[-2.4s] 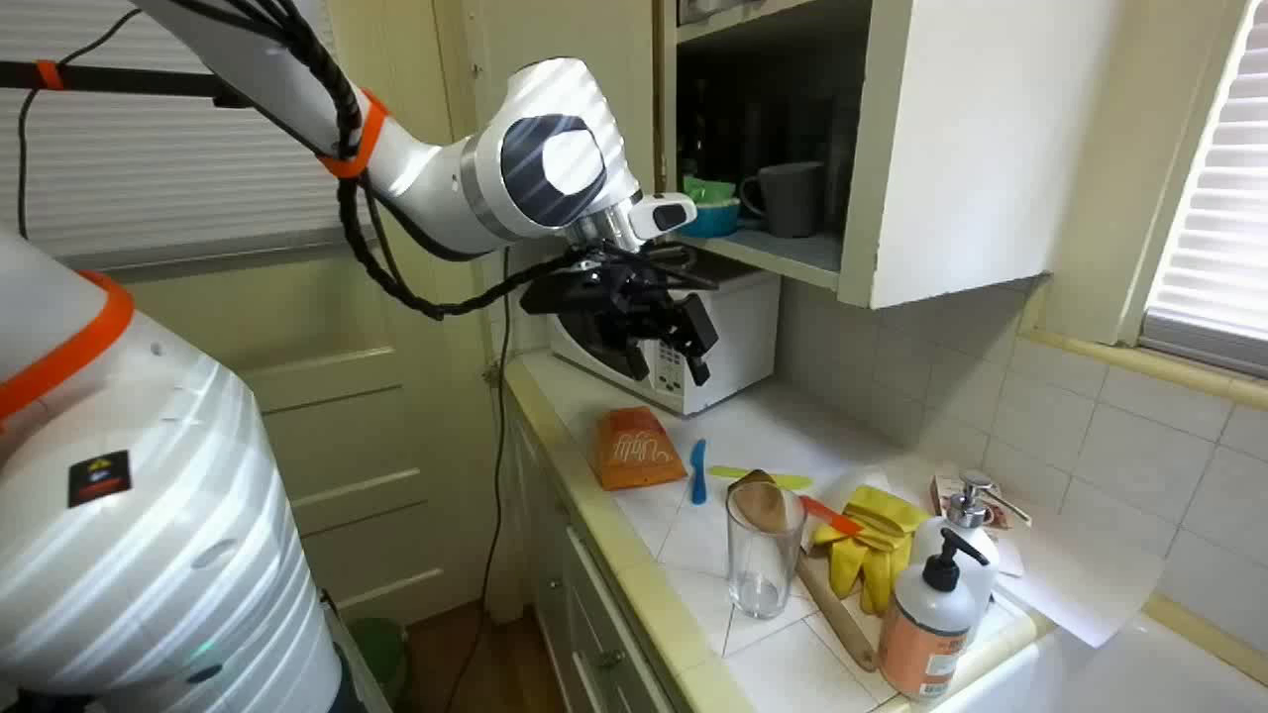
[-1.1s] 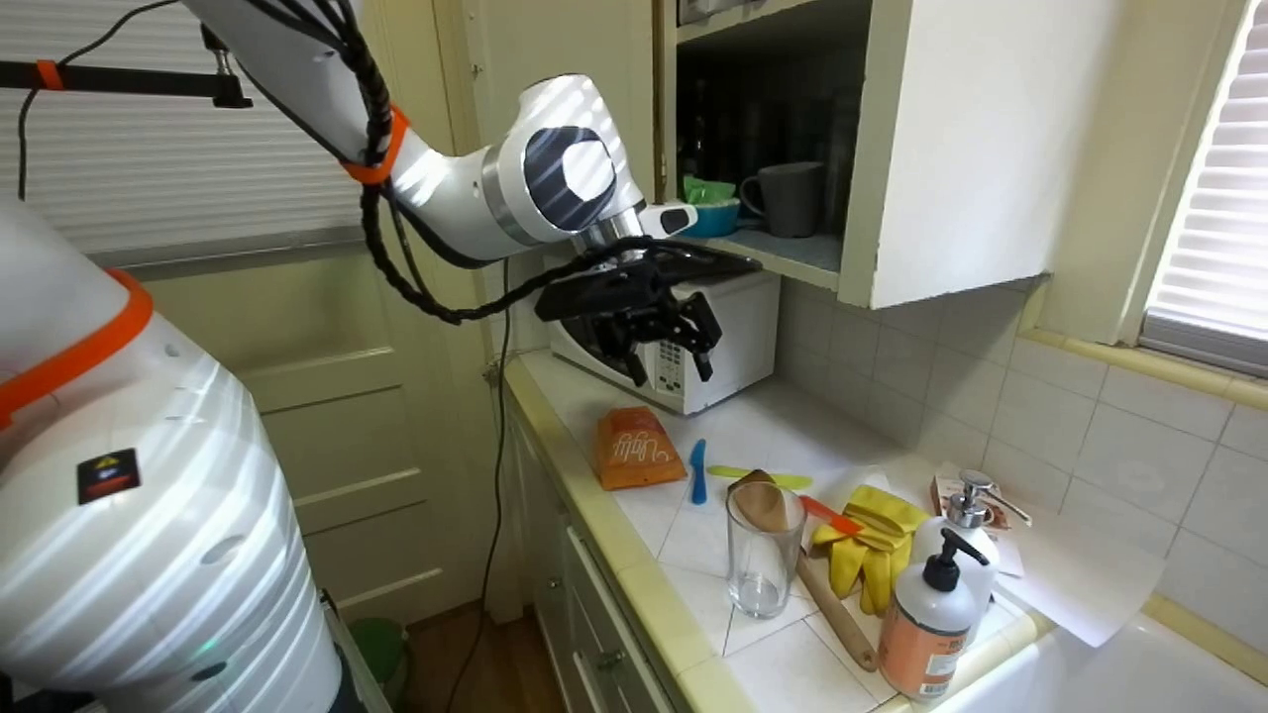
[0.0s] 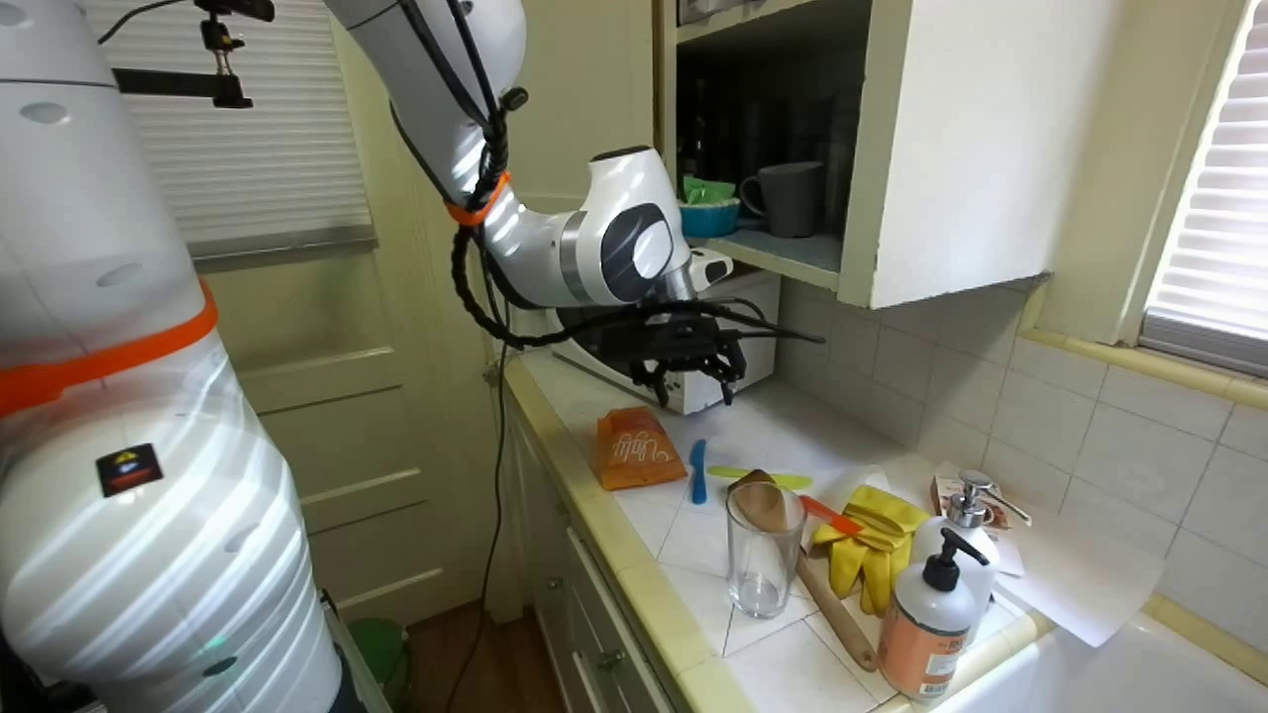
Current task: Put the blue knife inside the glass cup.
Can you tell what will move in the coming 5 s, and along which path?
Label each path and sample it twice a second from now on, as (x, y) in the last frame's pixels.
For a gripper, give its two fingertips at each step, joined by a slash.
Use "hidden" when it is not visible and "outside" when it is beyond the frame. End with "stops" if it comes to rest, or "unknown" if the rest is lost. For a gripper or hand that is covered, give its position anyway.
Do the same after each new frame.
blue plastic knife: (697, 471) (697, 471) (697, 471) (697, 472) (696, 473) (697, 472) (689, 459) (667, 431) (643, 411) (618, 391) (622, 412)
gripper: (727, 400)/(668, 404) (732, 438)/(674, 438) (730, 448)/(679, 447) (708, 476)/(675, 473) (709, 487)/(683, 485) (706, 489)/(692, 488) (702, 474)/(688, 473) (676, 448)/(662, 446) (652, 429)/(636, 426) (615, 401)/(596, 397) (617, 422)/(598, 416)

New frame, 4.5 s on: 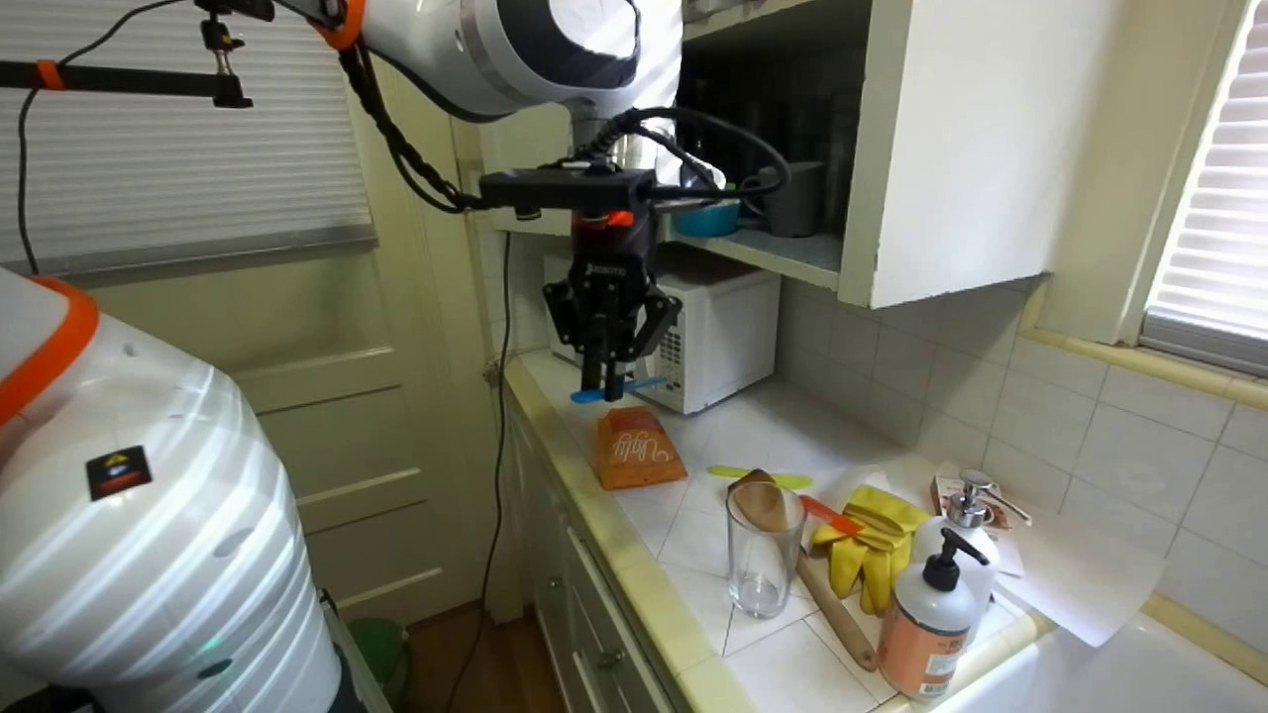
blue plastic knife: (616, 390) (623, 416) (636, 471) (672, 476) (707, 481) (703, 491) (721, 489) (724, 490) (731, 491) (727, 500) (731, 511)
gripper: (615, 401)/(595, 397) (616, 426)/(597, 420) (619, 487)/(601, 474) (677, 483)/(659, 469) (692, 492)/(677, 477) (684, 501)/(673, 484) (699, 501)/(690, 483) (702, 498)/(692, 480) (707, 498)/(700, 480) (704, 510)/(699, 491) (706, 512)/(701, 482)

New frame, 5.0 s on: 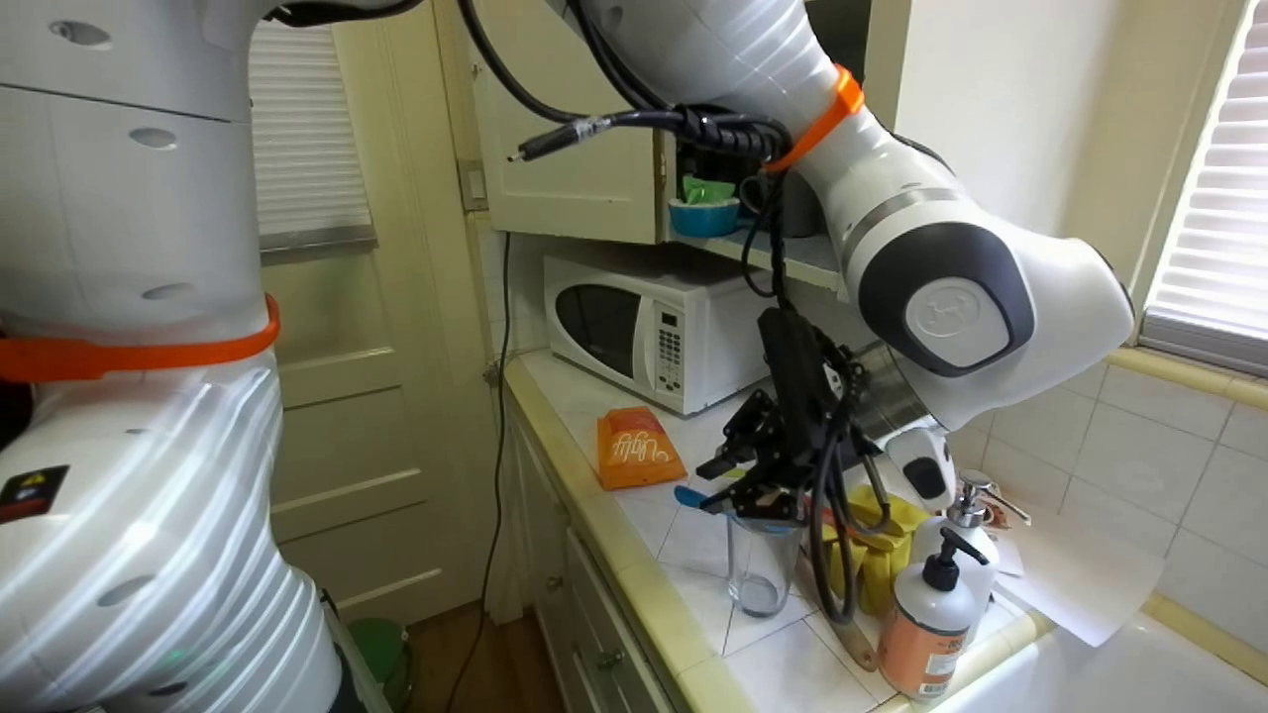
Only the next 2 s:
blue plastic knife: (731, 511) (742, 539) stops
gripper: (706, 512)/(701, 482) (721, 524)/(713, 451) (740, 514)/(726, 436) (754, 487)/(718, 418) (721, 413)/(673, 370)

